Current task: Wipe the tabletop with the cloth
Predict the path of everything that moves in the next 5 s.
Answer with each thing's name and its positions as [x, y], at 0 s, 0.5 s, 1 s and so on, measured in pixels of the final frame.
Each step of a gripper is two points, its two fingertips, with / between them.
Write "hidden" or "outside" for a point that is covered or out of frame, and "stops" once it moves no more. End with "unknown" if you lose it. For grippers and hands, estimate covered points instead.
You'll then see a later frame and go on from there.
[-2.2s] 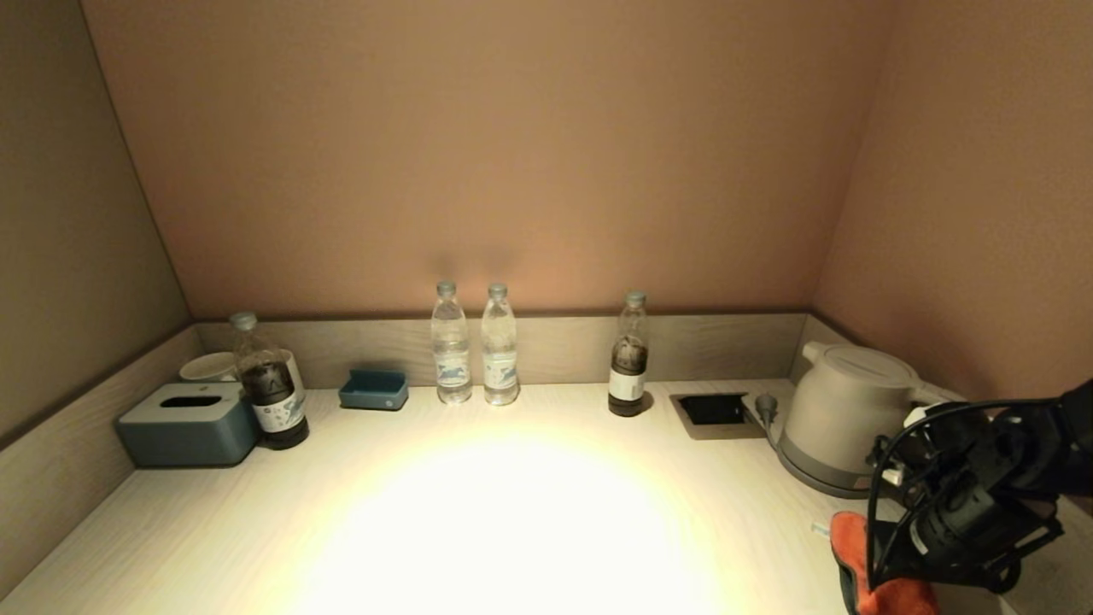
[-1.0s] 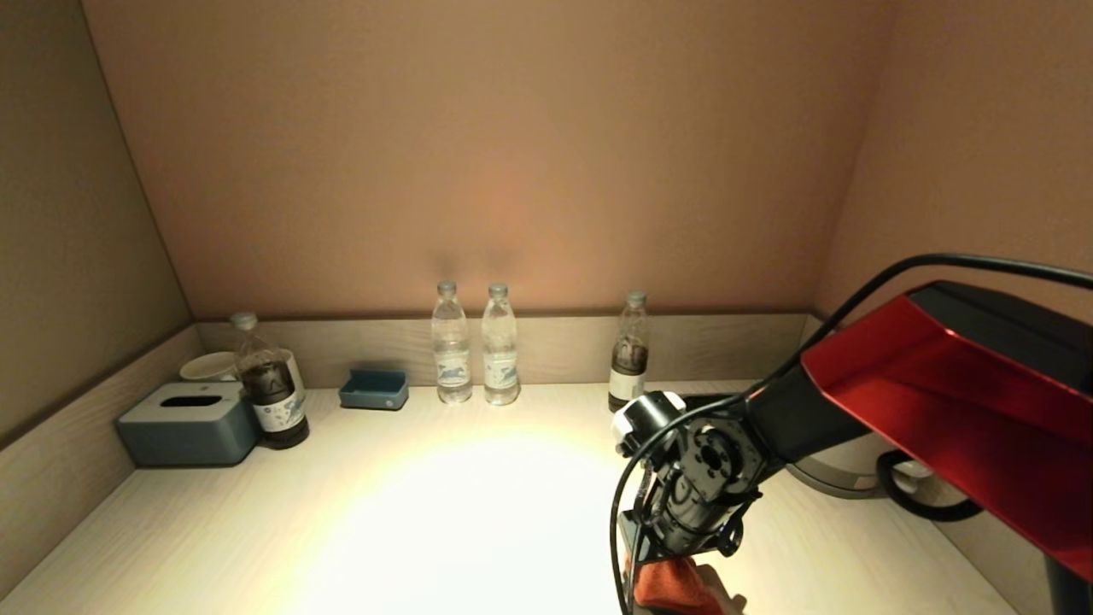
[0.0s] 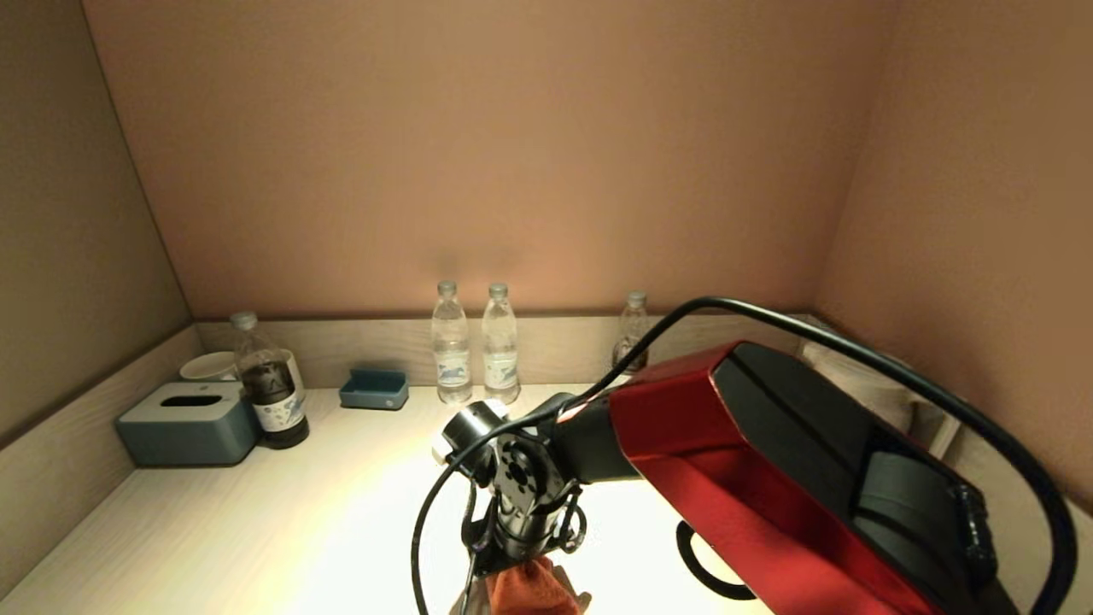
orange cloth: [529, 600] [502, 577] [514, 528] [559, 500] [608, 477] [650, 481] [677, 487] [605, 505] [550, 518] [602, 501] [699, 478]
robot's right gripper: [494, 555]/[500, 552] [473, 538]/[478, 536] [506, 485]/[510, 483] [553, 439]/[557, 438] [601, 440]/[605, 439] [661, 453]/[666, 452] [657, 456]/[662, 454] [562, 483]/[567, 480] [517, 496]/[522, 493] [581, 465]/[587, 464] [691, 439]/[696, 438]

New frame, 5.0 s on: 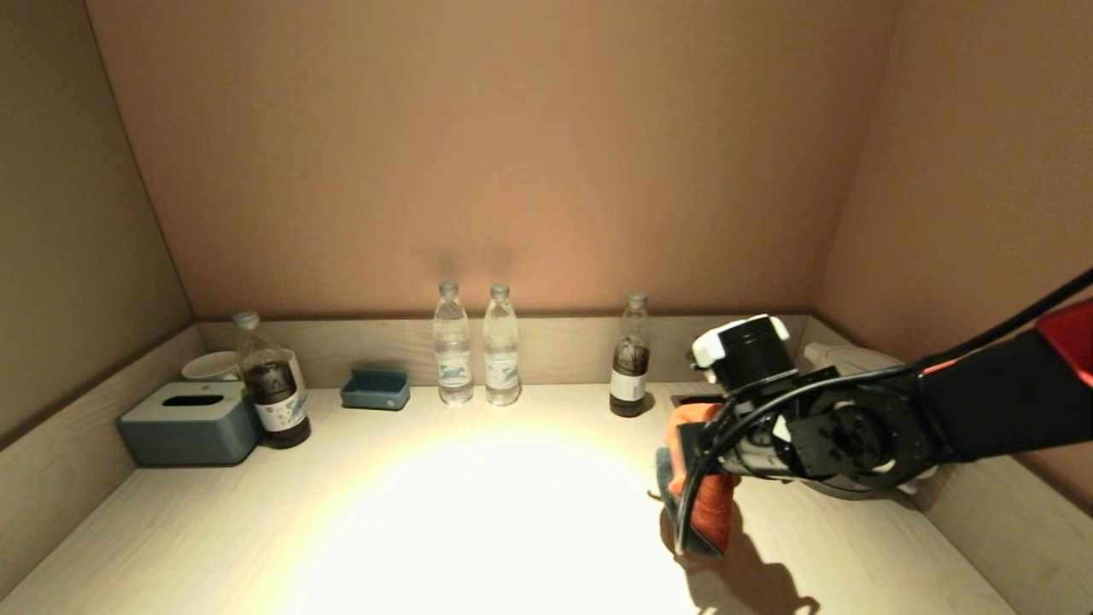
orange cloth: [699, 478] [807, 511] [888, 547] [901, 552] [891, 558] stops
robot's right gripper: [691, 439]/[696, 438] [798, 456]/[804, 457] [873, 494]/[879, 494] [893, 502]/[900, 503] [863, 497]/[913, 503] [870, 477]/[952, 486] [922, 449]/[995, 454] [999, 440]/[999, 440] outside outside outside

